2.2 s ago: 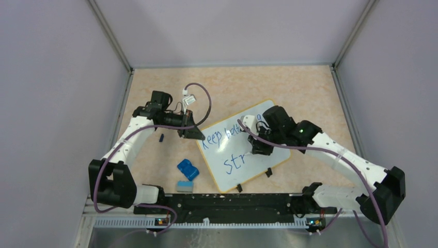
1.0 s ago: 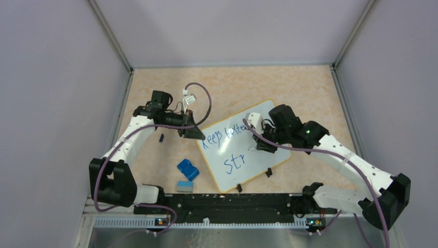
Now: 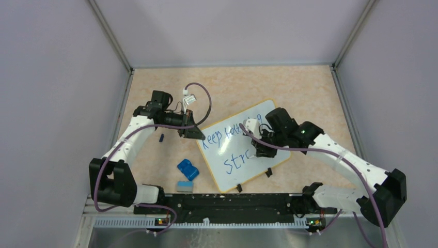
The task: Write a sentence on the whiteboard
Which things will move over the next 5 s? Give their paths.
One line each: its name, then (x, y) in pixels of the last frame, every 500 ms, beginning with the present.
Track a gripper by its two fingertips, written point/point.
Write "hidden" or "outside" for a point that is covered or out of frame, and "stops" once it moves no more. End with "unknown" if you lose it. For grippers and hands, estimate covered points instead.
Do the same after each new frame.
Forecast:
white marker pen: (260, 153) (265, 152) (265, 148) (262, 145) (261, 145) (260, 146) (266, 143) (268, 143) (269, 145) (269, 148) (269, 149)
robot's right gripper: (257, 153)/(257, 153) (262, 153)/(262, 152) (262, 146)/(263, 145) (260, 144)/(260, 143) (257, 145)/(257, 144) (254, 146)/(255, 146) (267, 142)/(267, 141) (266, 143)/(267, 143) (266, 144)/(266, 143) (266, 148)/(267, 148) (266, 151)/(266, 150)

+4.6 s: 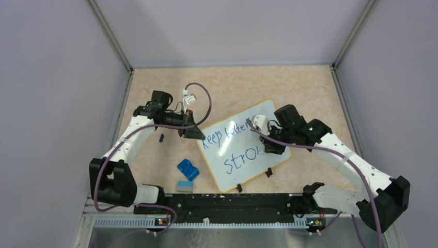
white marker pen: (269, 149) (269, 149) (270, 142) (272, 143) (274, 146) (276, 144) (277, 139) (276, 138) (274, 141) (276, 142) (277, 138)
robot's right gripper: (266, 150)/(266, 149) (265, 150)/(266, 150) (266, 142)/(267, 142) (268, 141)/(269, 140) (271, 147)/(271, 146) (273, 145)/(273, 144) (276, 138)/(276, 138) (274, 137)/(274, 136) (271, 140)/(271, 140) (275, 144)/(275, 143) (275, 138)/(276, 138)

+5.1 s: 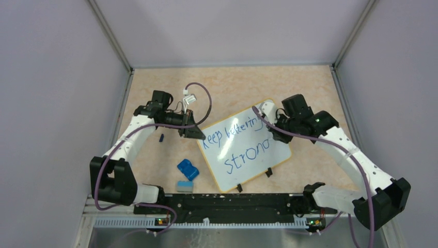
white marker pen: (277, 137) (278, 137) (279, 142) (279, 149) (278, 152) (279, 151) (283, 148) (283, 147) (278, 137) (273, 128) (267, 118)
robot's left gripper: (205, 137)/(205, 137) (205, 137)/(205, 137) (205, 137)/(205, 137) (205, 137)/(205, 137) (205, 137)/(205, 137) (205, 137)/(205, 137) (205, 137)/(206, 137) (205, 137)/(206, 137) (205, 137)/(206, 138) (194, 126)/(199, 130) (157, 117)/(167, 119)
robot's right gripper: (275, 136)/(275, 136) (275, 135)/(275, 134) (277, 143)/(277, 142) (278, 152)/(278, 151) (274, 154)/(274, 153) (272, 148)/(273, 148) (281, 149)/(281, 148) (282, 149)/(282, 148) (279, 146)/(279, 145) (268, 131)/(268, 131) (260, 115)/(261, 115)

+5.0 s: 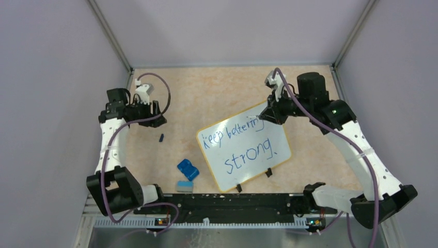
white marker pen: (267, 117) (264, 111) (262, 107) (262, 106) (260, 105) (257, 106) (254, 107) (251, 116) (249, 122) (247, 125) (245, 126)
blue marker cap: (162, 138) hidden hidden hidden hidden hidden (203, 99) (217, 118) (223, 128) stops
robot's left gripper: (156, 118)/(166, 120) (156, 138)/(164, 140) (158, 139)/(164, 141) (160, 137)/(163, 138) (162, 138)/(163, 138) (164, 122)/(165, 122) (191, 92)/(191, 93) (219, 123)/(219, 125) (222, 127)/(222, 128) stops
robot's right gripper: (260, 115)/(260, 115) (263, 107)/(263, 106) (262, 105)/(262, 105) (262, 104)/(262, 104) (262, 104)/(262, 103) (262, 101)/(262, 100) (256, 102)/(256, 101) (252, 114)/(253, 114) (250, 122)/(250, 121) (247, 124)/(248, 124) (246, 125)/(246, 124)

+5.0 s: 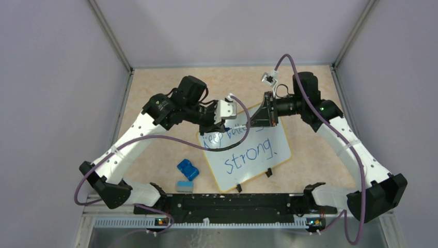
robot's left gripper: (225, 129)/(225, 131) (226, 130)/(226, 131) (228, 130)/(228, 132) (233, 127)/(234, 128) (234, 129)/(234, 131) (233, 114)/(235, 130) (220, 121)/(222, 135) (225, 129)/(225, 140) (229, 137)/(229, 138) stops

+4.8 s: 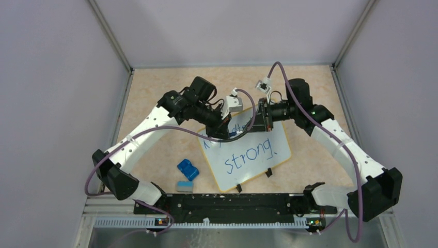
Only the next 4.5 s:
white marker pen: (244, 131) (244, 130) (244, 127) (242, 111) (220, 105) (175, 114) (167, 128) (169, 133) stops
blue marker cap: (232, 134) (232, 132) (231, 130) (226, 117) (206, 114) (168, 125) (162, 138) hidden hidden (164, 144)
robot's left gripper: (231, 138)/(231, 138) (230, 137)/(230, 137) (231, 137)/(231, 138) (232, 120)/(232, 120) (203, 103)/(203, 104) (162, 120)/(162, 120) (161, 146)/(161, 146) (160, 146)/(164, 147) (156, 136)/(170, 138) (150, 90)/(164, 92)
robot's right gripper: (242, 130)/(242, 130) (242, 129)/(242, 129) (241, 130)/(242, 129) (247, 111)/(248, 109) (256, 94)/(260, 87) (278, 94)/(284, 90) (287, 108)/(295, 105) (287, 108)/(296, 105) (287, 111)/(296, 108) (293, 88)/(304, 84)

